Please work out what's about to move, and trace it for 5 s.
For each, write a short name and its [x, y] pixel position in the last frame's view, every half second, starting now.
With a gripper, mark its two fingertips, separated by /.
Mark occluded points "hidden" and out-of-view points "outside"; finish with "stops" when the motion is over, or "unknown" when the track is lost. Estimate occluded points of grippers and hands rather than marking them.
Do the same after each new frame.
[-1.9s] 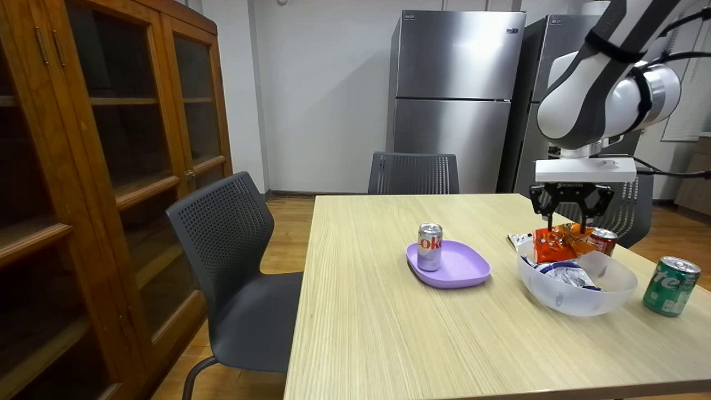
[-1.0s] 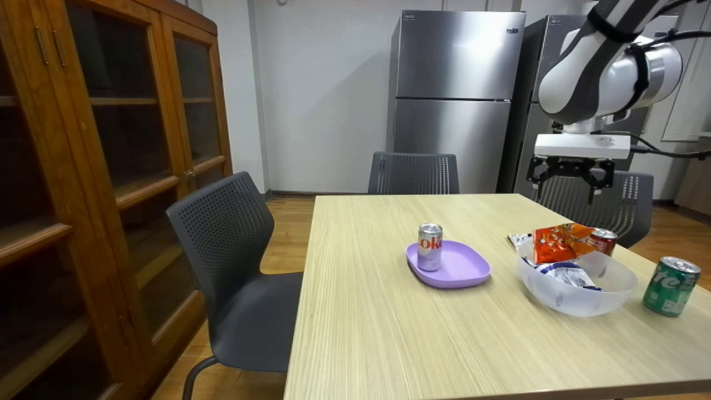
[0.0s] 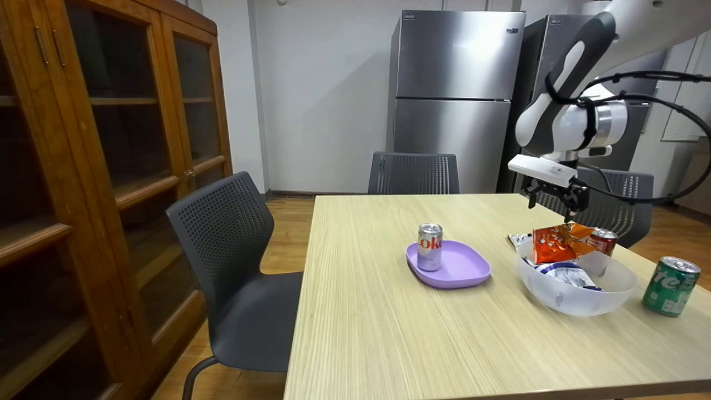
silver snack bag: [532, 242] [532, 242] [532, 242] [532, 242] [532, 242] [531, 241] [530, 235] [526, 219] [521, 201] [523, 193] [543, 199]
gripper: [567, 221]/[533, 209] [555, 230]/[526, 217] [546, 236]/[520, 222] [546, 239]/[521, 226] [543, 240]/[529, 232] [537, 235]/[537, 235] [536, 232]/[535, 232] [529, 211]/[528, 211] [522, 193]/[522, 192] [522, 184]/[522, 184] [544, 188]/[543, 188]

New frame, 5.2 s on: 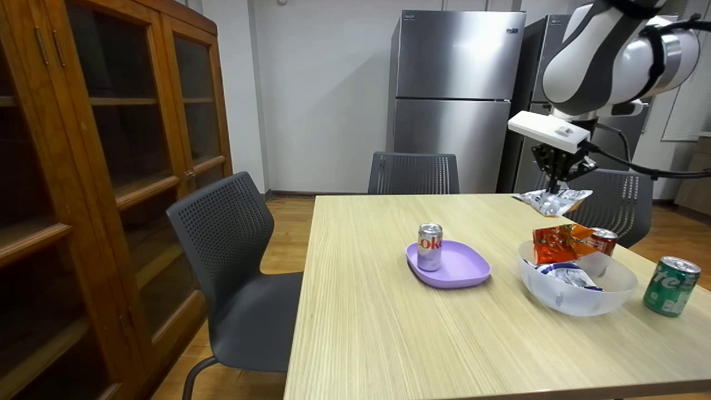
silver snack bag: [552, 202] [575, 210] [584, 226] [589, 238] [585, 250] [583, 256] [581, 263] stops
gripper: [553, 191]/[553, 191] [576, 197]/[576, 196] [584, 212]/[584, 212] [589, 224]/[588, 223] [586, 238]/[586, 238] [584, 247]/[584, 247] [581, 252]/[581, 252] [580, 254]/[579, 253] [582, 256]/[577, 255] [596, 255]/[562, 245] [600, 238]/[551, 225]

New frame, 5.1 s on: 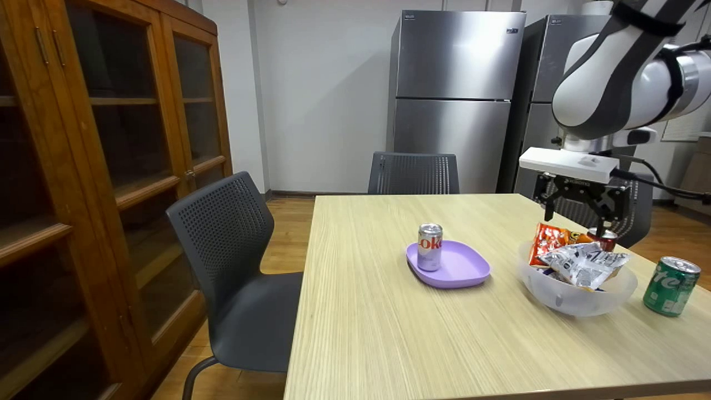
dark red soda can: [598, 252] [598, 252] [598, 252] [598, 252] [598, 252] [598, 252] [597, 252] [596, 251] [593, 247] [585, 237] [565, 218]
gripper: [598, 234]/[550, 221] [602, 219]/[556, 206] [611, 219]/[567, 206] [615, 228]/[573, 215] [618, 232]/[577, 220] [622, 236]/[580, 225] [624, 241]/[582, 230] [617, 244]/[588, 237] [616, 244]/[588, 237] [605, 230]/[578, 223] [584, 209]/[558, 202]

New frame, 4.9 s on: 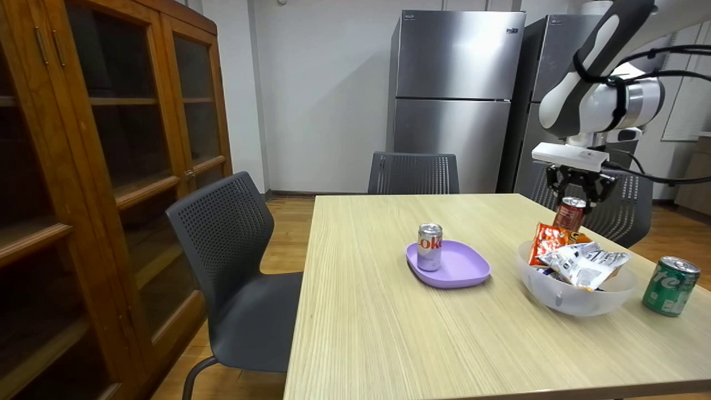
dark red soda can: [569, 219] [539, 214] [508, 210] [479, 206] [466, 216] [459, 227] [455, 234] [454, 238] stops
gripper: [587, 212]/[561, 205] [559, 197]/[534, 190] [522, 193]/[498, 187] [496, 198]/[472, 193] [481, 207]/[457, 203] [474, 218]/[450, 216] [470, 224]/[446, 223] [470, 226]/[445, 225] [473, 215]/[438, 213] [487, 194]/[452, 191] [526, 183]/[488, 180]

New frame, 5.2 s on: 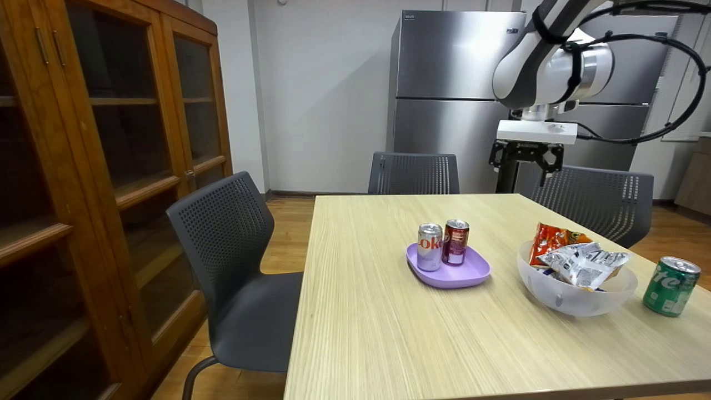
gripper: [540, 184]/[501, 181] [580, 196]/[536, 192] [619, 209]/[571, 204] [667, 220]/[611, 212] [704, 238]/[640, 229] outside/[650, 245] outside/[660, 256] outside/[656, 259] outside/[655, 261] [708, 281]/[650, 263] [694, 281]/[654, 268]

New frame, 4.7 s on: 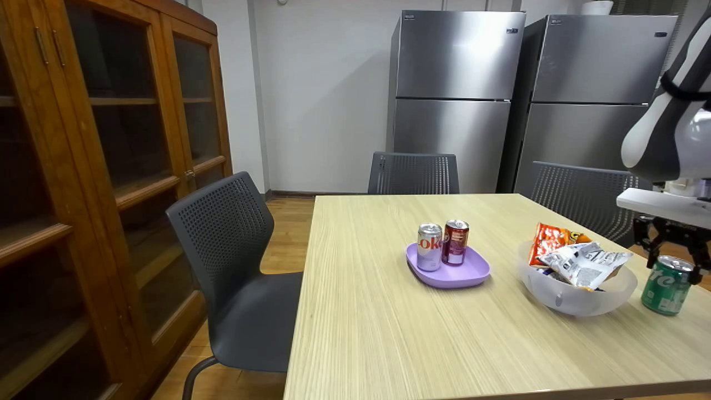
green Sprite can: [668, 286] [668, 283] [665, 264] [652, 230] [621, 206] [576, 196] [537, 198] [516, 204] [500, 212] [489, 225] [482, 236]
gripper: [695, 281]/[654, 268] [694, 281]/[654, 268] [695, 262]/[655, 250] [679, 225]/[641, 215] [648, 197]/[612, 190] [594, 189]/[562, 183] [555, 190]/[525, 187] [531, 195]/[503, 193] [515, 201]/[489, 202] [505, 213]/[480, 215] [495, 224]/[471, 227]

